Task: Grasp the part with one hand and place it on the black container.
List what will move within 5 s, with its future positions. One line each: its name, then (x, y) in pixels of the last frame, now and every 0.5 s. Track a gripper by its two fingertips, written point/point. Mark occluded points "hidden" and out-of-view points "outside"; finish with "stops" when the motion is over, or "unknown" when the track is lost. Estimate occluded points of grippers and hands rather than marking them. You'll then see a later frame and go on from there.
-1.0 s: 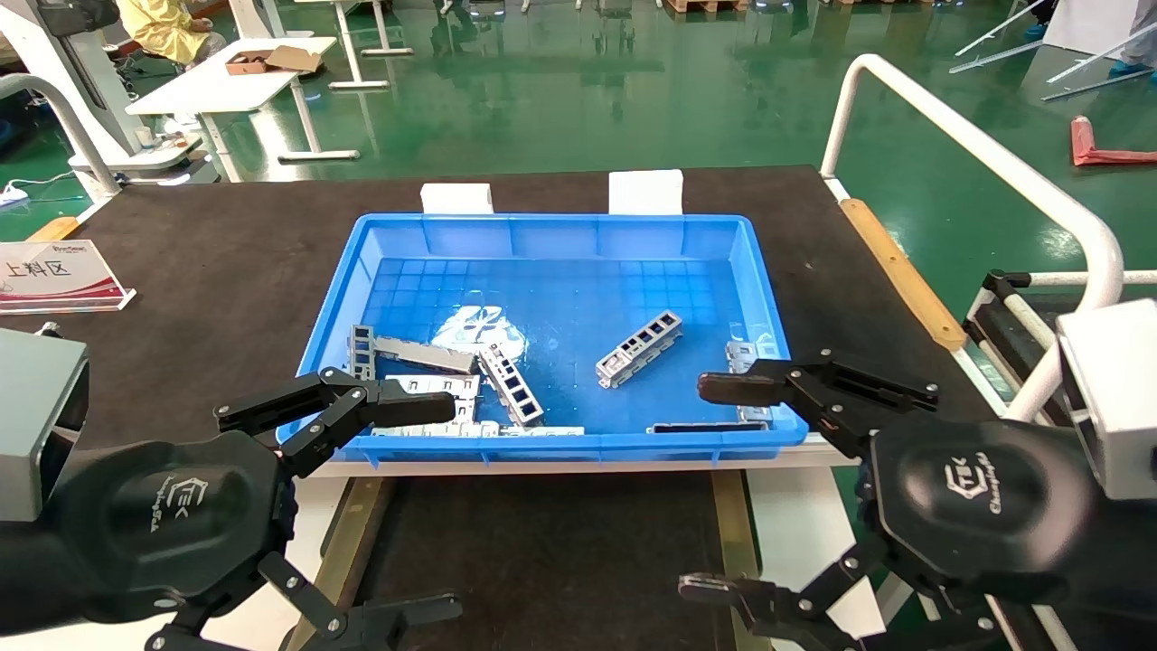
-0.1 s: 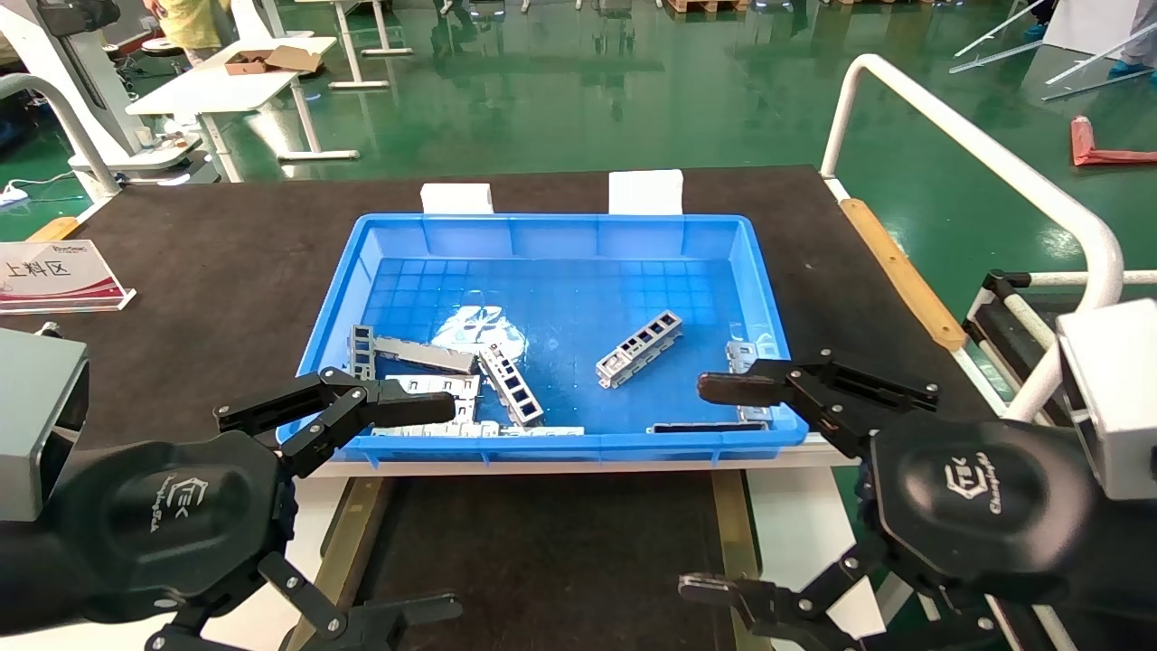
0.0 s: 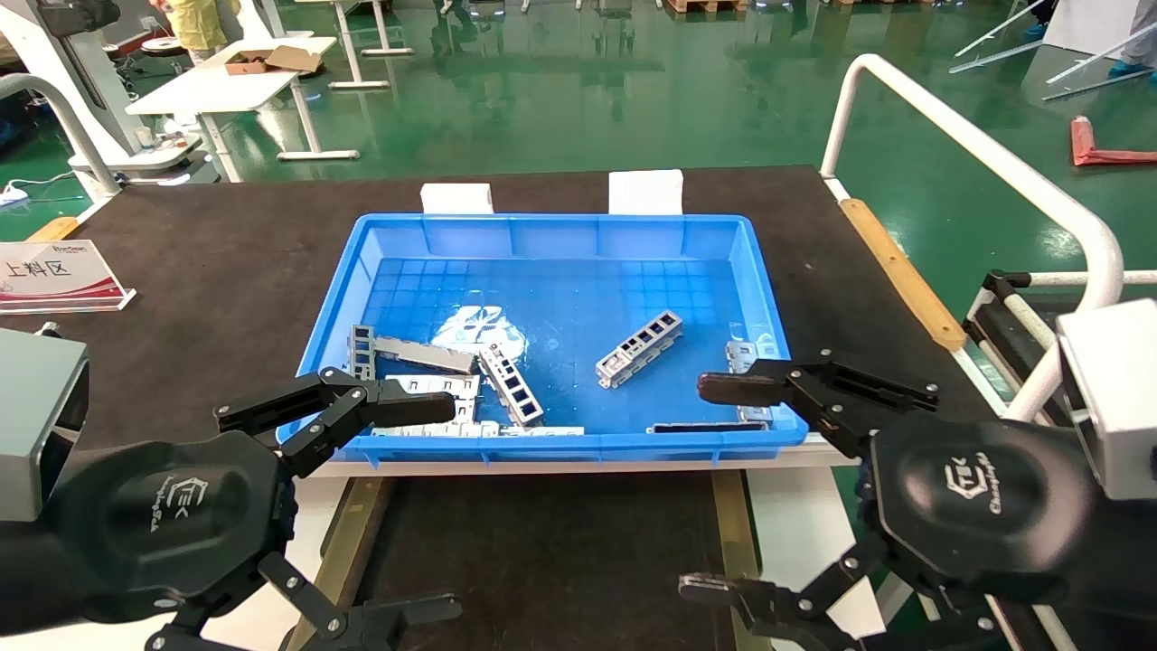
robot's left gripper: (430, 592)/(430, 429) (430, 592)/(430, 429) (441, 582)/(437, 425) (503, 534)/(487, 405) (573, 454)/(546, 361) (639, 382)/(602, 314) (657, 365)/(616, 309) (650, 377)/(608, 324) (638, 380)/(598, 333) (632, 380)/(604, 348) (637, 359)/(625, 346)
robot's right gripper: (697, 584)/(697, 382) (697, 584)/(697, 382) (697, 584)/(697, 382) (697, 584)/(697, 382) (697, 584)/(697, 382) (697, 584)/(697, 382) (697, 584)/(697, 382) (697, 584)/(697, 382) (691, 575)/(692, 387) (671, 540)/(675, 409) (659, 493)/(661, 446)

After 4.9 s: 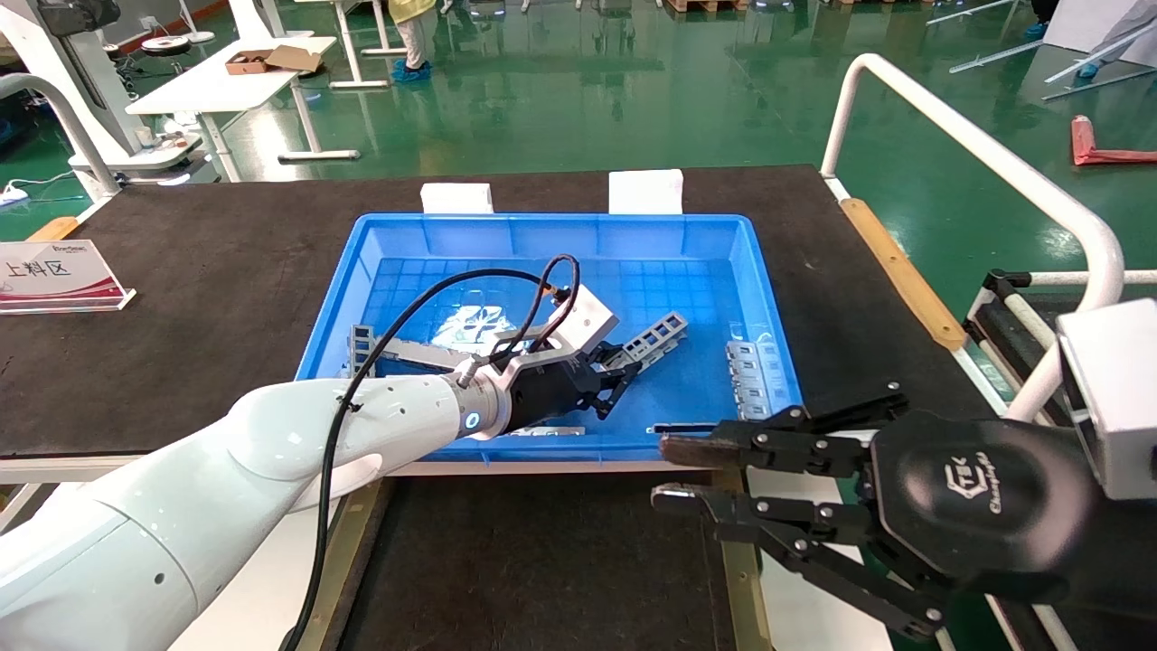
gray slotted part: (644, 349) (691, 307) (703, 344) (671, 485) (643, 509) (615, 533) (598, 547) (596, 544) (595, 541) (601, 548) (602, 550)
robot's left gripper: (632, 367)/(619, 351) (665, 337)/(656, 326) (667, 377)/(659, 363) (630, 522)/(623, 504) (592, 613)/(583, 598) (588, 595)/(576, 587) (593, 575)/(581, 573) (595, 564)/(583, 564) (594, 568)/(582, 568) (601, 569)/(584, 569) (609, 580)/(572, 571)
robot's right gripper: (660, 502)/(663, 438) (657, 475)/(658, 462) (657, 473)/(657, 464) (657, 473)/(657, 464) (657, 473)/(657, 464) (657, 473)/(657, 464) (657, 473)/(657, 464) (657, 473)/(657, 464) (657, 474)/(657, 464) (658, 486)/(659, 452) (666, 525)/(669, 420)

